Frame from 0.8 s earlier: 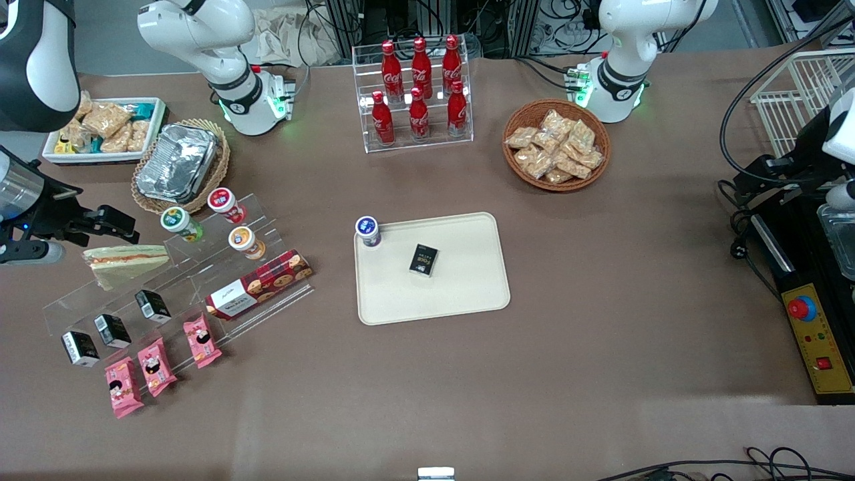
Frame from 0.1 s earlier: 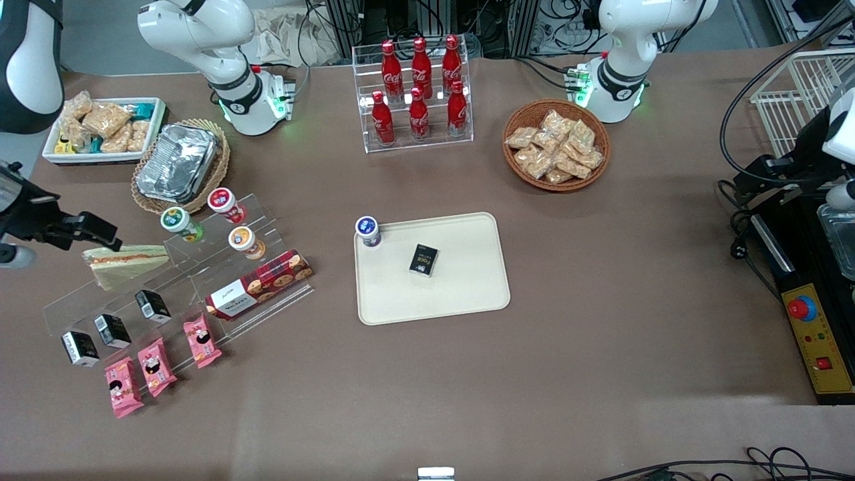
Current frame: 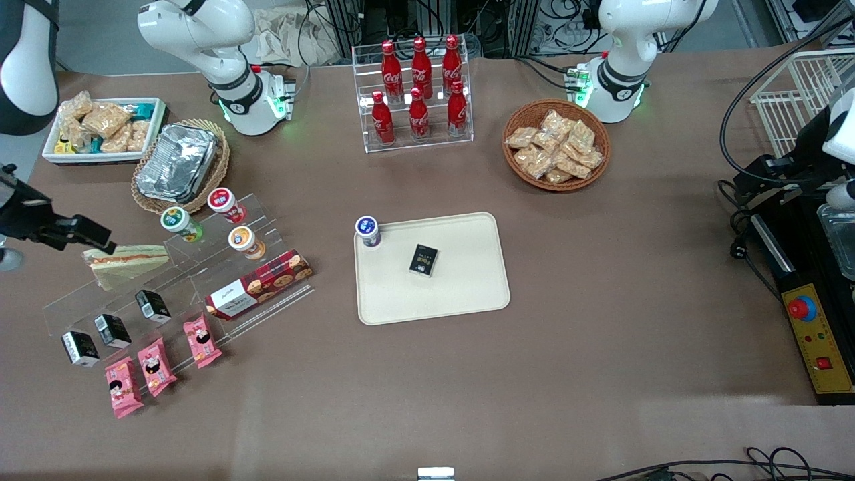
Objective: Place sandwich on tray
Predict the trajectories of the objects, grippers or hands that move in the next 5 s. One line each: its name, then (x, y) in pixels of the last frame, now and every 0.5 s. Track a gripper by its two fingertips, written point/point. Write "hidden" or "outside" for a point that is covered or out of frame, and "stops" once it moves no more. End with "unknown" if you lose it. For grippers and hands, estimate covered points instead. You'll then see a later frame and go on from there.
wrapped triangular sandwich: (124, 263) (124, 263) (124, 263) (124, 263) (124, 263) (120, 268) (110, 279) (100, 290) (105, 300) (157, 306) (263, 302)
gripper: (68, 246)/(112, 250) (65, 245)/(95, 267) (82, 243)/(96, 279) (90, 239)/(93, 277) (118, 244)/(118, 280) (128, 249)/(128, 281) (129, 264)/(129, 279) (88, 287)/(91, 295) (104, 293)/(114, 296) (143, 301)/(155, 298) (243, 289)/(253, 283)

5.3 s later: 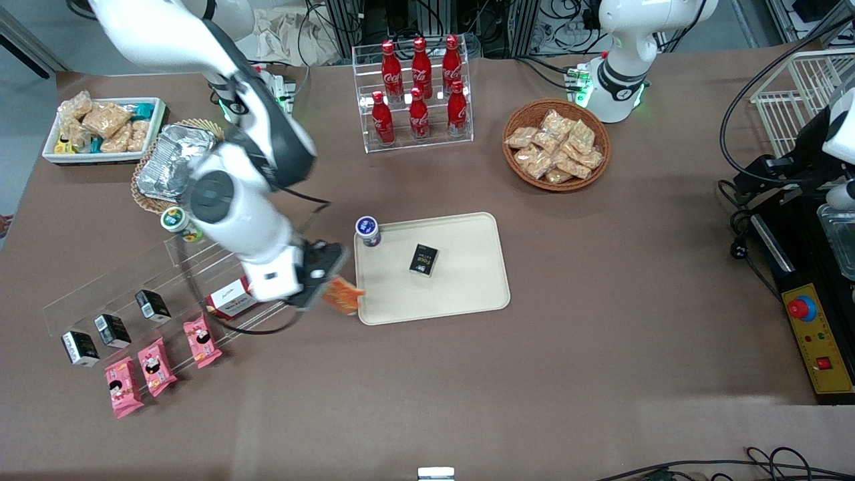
wrapped triangular sandwich: (339, 294) (411, 294) (426, 296) stops
gripper: (324, 292)/(330, 284) (400, 302)/(401, 294) (422, 305)/(422, 297) (426, 308)/(426, 300) (424, 317)/(426, 290) (423, 318)/(429, 283) (325, 316)/(354, 281) (200, 306)/(245, 290) (85, 268)/(133, 267) (53, 246)/(101, 248) unknown

